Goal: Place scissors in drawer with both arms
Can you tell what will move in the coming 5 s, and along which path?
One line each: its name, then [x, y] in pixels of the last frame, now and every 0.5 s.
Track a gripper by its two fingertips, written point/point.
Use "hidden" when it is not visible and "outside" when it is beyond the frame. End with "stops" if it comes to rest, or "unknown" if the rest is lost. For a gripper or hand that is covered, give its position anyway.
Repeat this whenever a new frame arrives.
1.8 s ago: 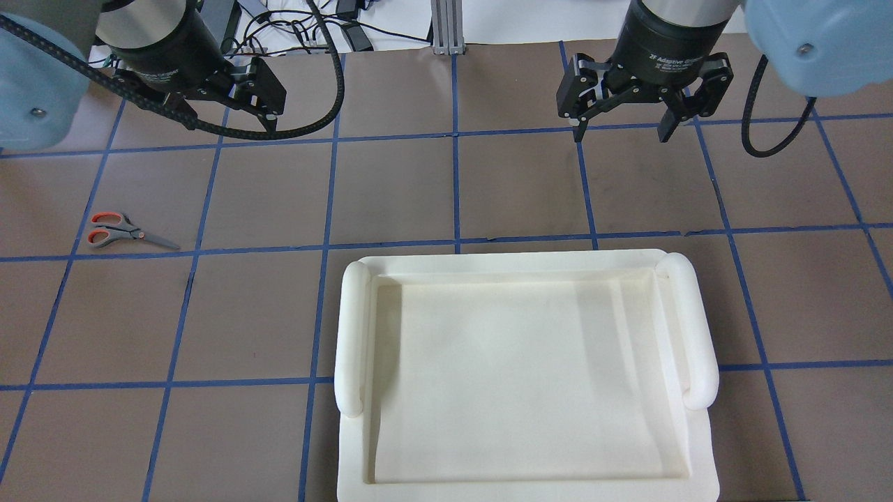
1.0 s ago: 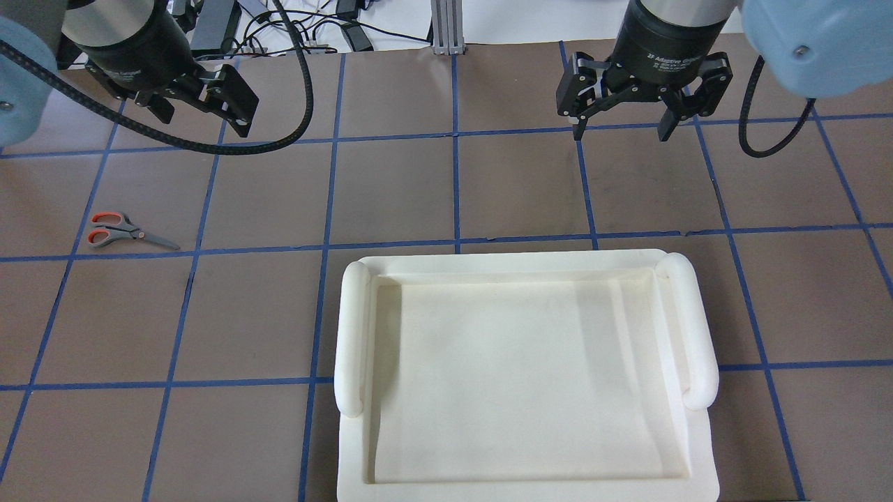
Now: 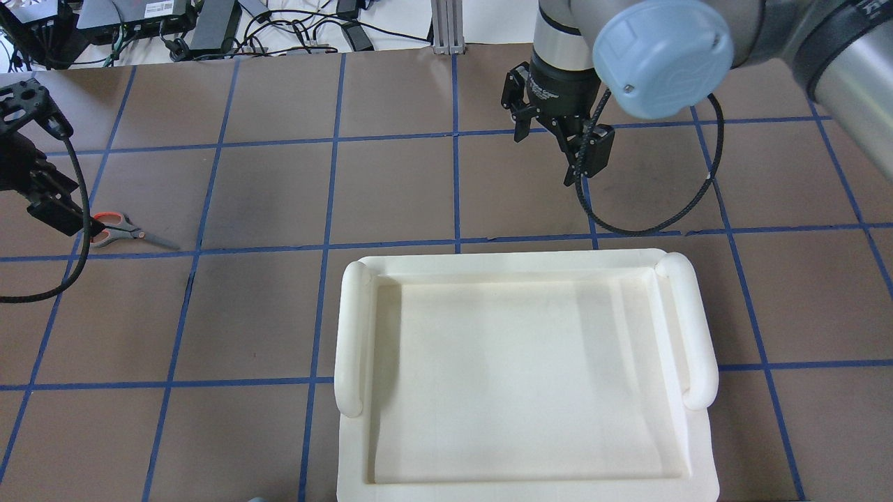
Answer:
robot's left gripper: [75, 192]/[101, 229] [99, 205]/[98, 251] [123, 210]/[101, 251] [136, 214]/[113, 252] [138, 217]/[118, 253] [139, 220]/[122, 254] [142, 223]/[126, 255] stops
robot's right gripper: [526, 140]/[574, 179] [498, 168]/[528, 211] [489, 193]/[509, 235] [486, 208]/[503, 249] [484, 217]/[501, 257] [484, 228]/[501, 267] [484, 237]/[500, 276] [480, 242]/[496, 280] stops

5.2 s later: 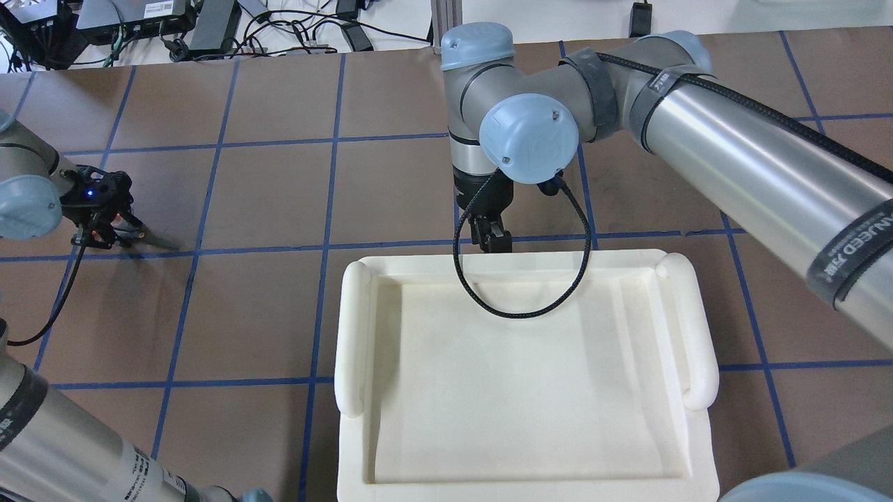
orange and grey scissors: [128, 233] [119, 217] [110, 202] [101, 181] [112, 142] [160, 122] [185, 135] [193, 140] [197, 143] stops
robot's left gripper: [138, 226]/[128, 248] [135, 229]/[129, 242] [124, 212]/[118, 226] [105, 173]/[98, 188] [122, 124]/[118, 141] [171, 114]/[170, 133] [195, 128]/[196, 148] [201, 134]/[202, 154] [209, 138]/[210, 157] stops

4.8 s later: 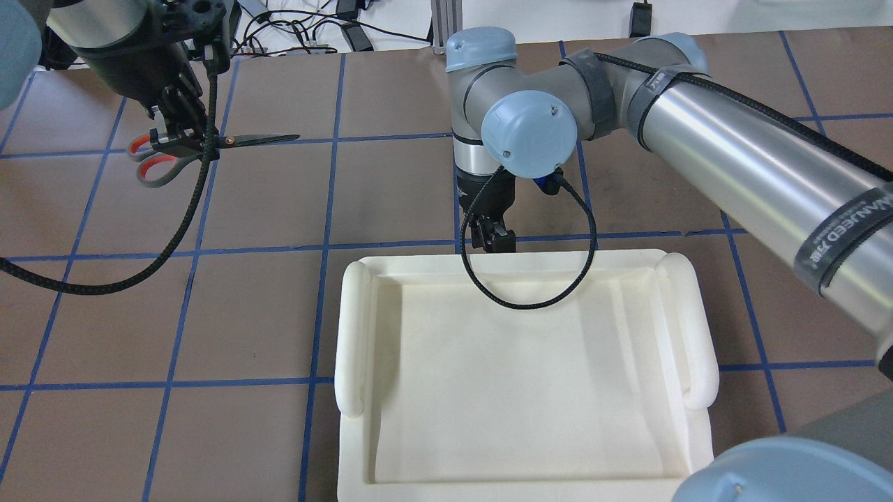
robot's right gripper: [482, 249]/[500, 285] [482, 249]/[500, 284] [482, 253]/[501, 288] [483, 255]/[502, 290] [478, 238]/[498, 274] [482, 221]/[507, 256] [485, 204]/[510, 240] [483, 188]/[508, 224] [482, 179]/[509, 215] [478, 172]/[505, 207] [476, 167]/[503, 201]

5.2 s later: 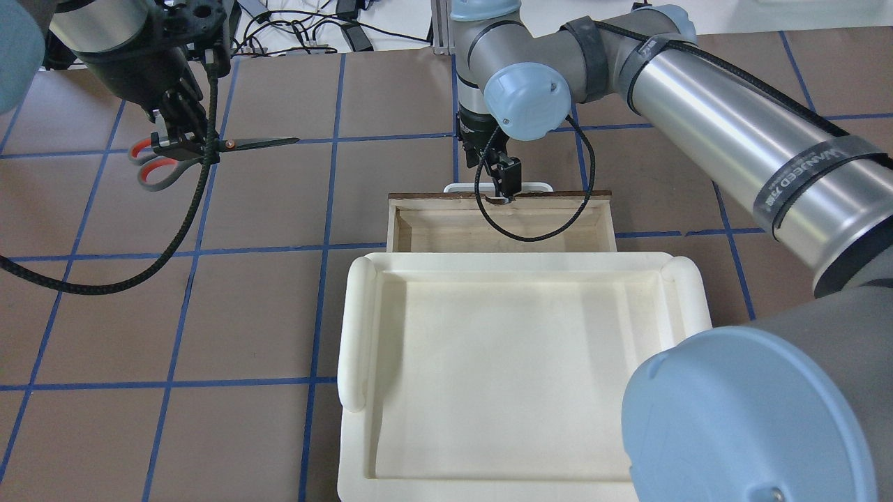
wooden drawer with white handle: [504, 271] [512, 260] [511, 252] [510, 248] [508, 244] [508, 242] [508, 242] [509, 248] [511, 255] stops
robot's right gripper: [480, 165]/[506, 198] [490, 163]/[517, 195] [488, 153]/[515, 185] [486, 148]/[513, 181] [484, 143]/[511, 176] [483, 142]/[509, 175] [483, 144]/[510, 176] [485, 146]/[513, 180] [489, 155]/[514, 188] stops

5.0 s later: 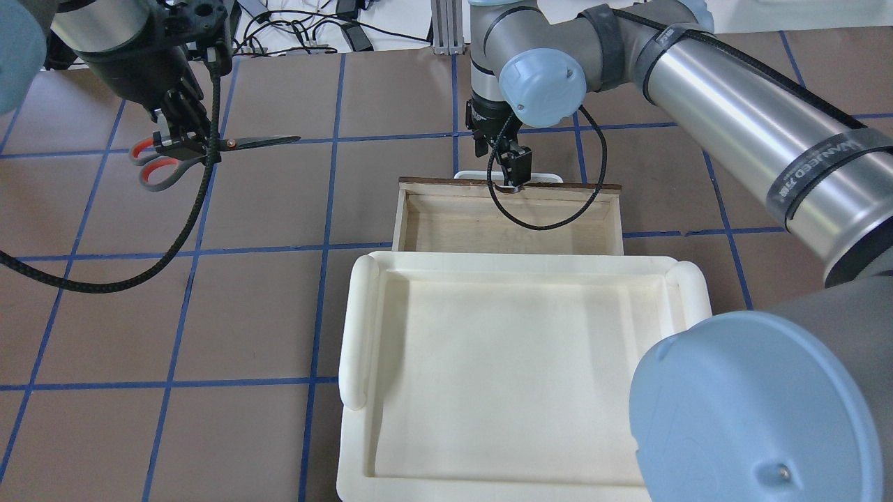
orange and grey scissors: [207, 149] [207, 149] [207, 149] [207, 149] [207, 149] [214, 150] [252, 155] [345, 179] [438, 204] [484, 222] [491, 236]
cabinet with white tray top: [530, 379] [534, 391] [532, 403] [531, 395] [530, 387] stops
robot's left gripper: [214, 144]/[215, 163] [215, 144]/[216, 162] [215, 144]/[216, 162] [215, 144]/[216, 162] [215, 144]/[216, 162] [216, 144]/[218, 162] [297, 153]/[296, 171] [425, 183]/[425, 201] [475, 207]/[476, 225] [487, 221]/[488, 238] [493, 235]/[494, 251]
robot's right gripper: [484, 157]/[511, 191] [489, 157]/[516, 191] [492, 159]/[520, 194] [493, 163]/[518, 194] [495, 165]/[516, 192] [501, 149]/[527, 178] [552, 109]/[597, 132] [611, 82]/[678, 91] [655, 79]/[726, 74] [637, 82]/[708, 78] [608, 86]/[677, 83]

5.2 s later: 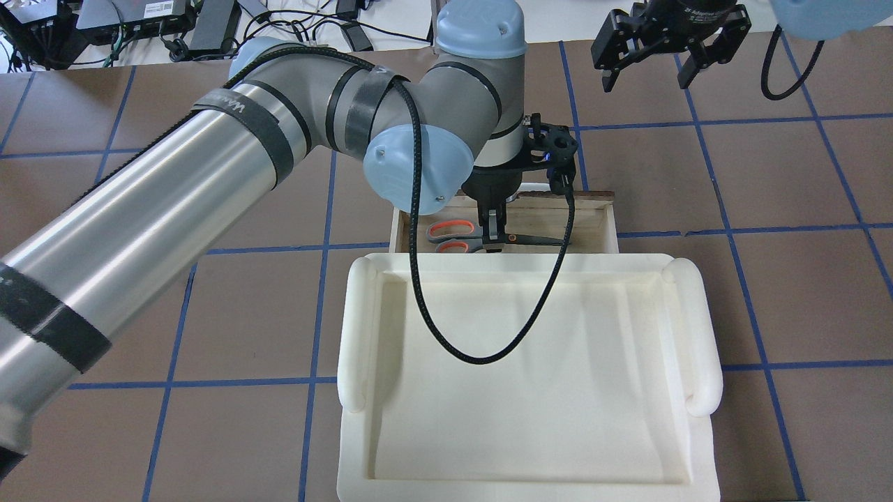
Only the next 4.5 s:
orange and grey scissors: [493, 240] [499, 255] [502, 264] stops
robot's left gripper: [495, 238]/[496, 254] [502, 249]/[504, 265] [502, 235]/[512, 279] [495, 195]/[524, 243] [382, 136]/[433, 164] [264, 103]/[326, 118] [223, 133]/[288, 146] [214, 122]/[283, 133] [202, 127]/[274, 127] [193, 154]/[268, 153]
robot's right gripper: [609, 85]/[679, 83] [613, 91]/[684, 88] [620, 103]/[691, 99] [619, 104]/[690, 100] [620, 106]/[691, 102] [620, 109]/[691, 104] [620, 111]/[691, 106] [619, 112]/[690, 107] [619, 116]/[690, 112] [621, 124]/[693, 120]

